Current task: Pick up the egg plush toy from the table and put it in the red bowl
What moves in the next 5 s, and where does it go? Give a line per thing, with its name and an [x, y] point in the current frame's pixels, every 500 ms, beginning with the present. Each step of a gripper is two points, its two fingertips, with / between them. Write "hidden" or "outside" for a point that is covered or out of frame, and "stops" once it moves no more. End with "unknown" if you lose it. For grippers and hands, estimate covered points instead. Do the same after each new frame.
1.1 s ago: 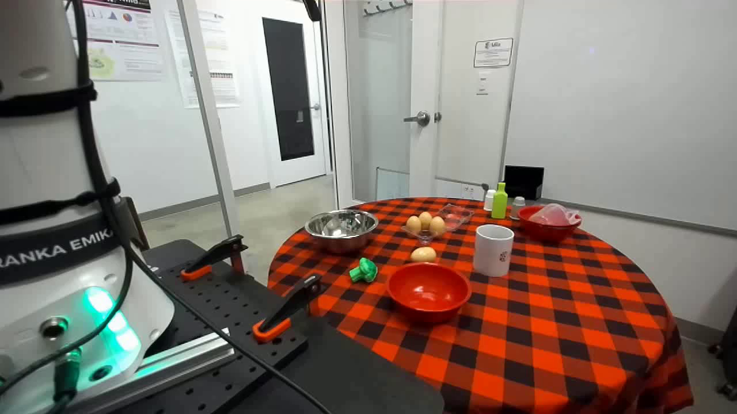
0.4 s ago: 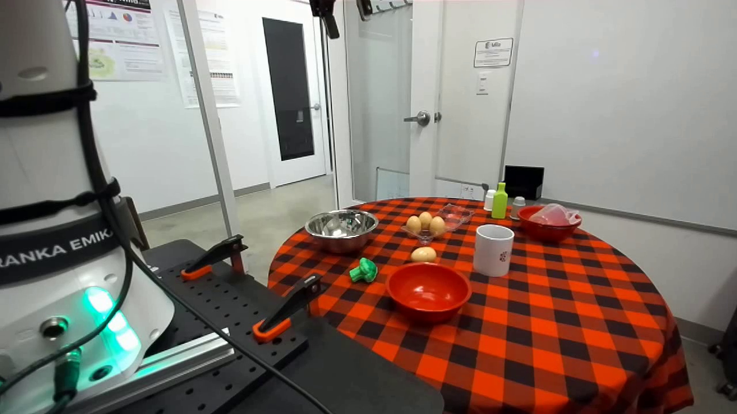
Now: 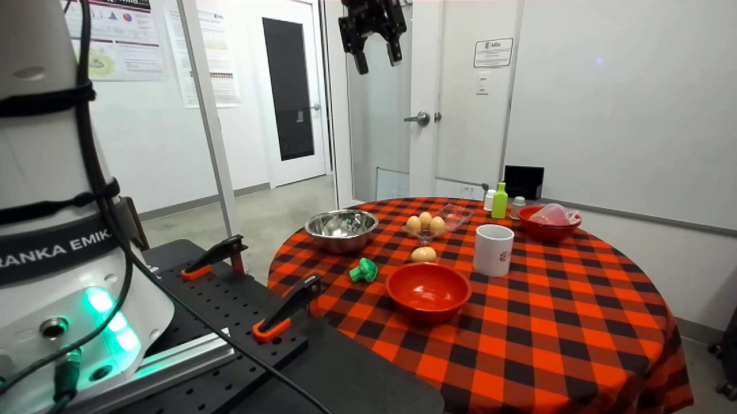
tan egg plush toy: [424, 255] [424, 255] [424, 255] [424, 255] [424, 255] [424, 255] [423, 255] [422, 254] [421, 247] [421, 237] [421, 257]
gripper: [397, 65]/[366, 73] [410, 135]/[383, 132] [415, 184]/[392, 174] [420, 217]/[402, 203] [422, 241]/[408, 223] [425, 253]/[411, 235] [426, 259]/[412, 241] [422, 262]/[413, 250] [421, 260]/[415, 251] [422, 239]/[415, 230] [412, 240]/[407, 231]

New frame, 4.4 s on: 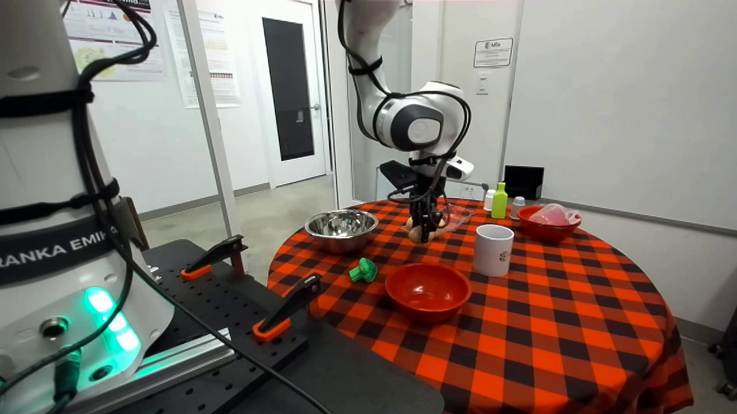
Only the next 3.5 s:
tan egg plush toy: [421, 233] [421, 253] [420, 273] [419, 291] [424, 297] [428, 303] stops
gripper: [423, 243]/[415, 234] [416, 236]/[410, 227] [404, 268]/[402, 257] [417, 303]/[417, 290] [426, 311]/[426, 297] [432, 311]/[431, 285] [446, 288]/[443, 262] [434, 238]/[424, 216]

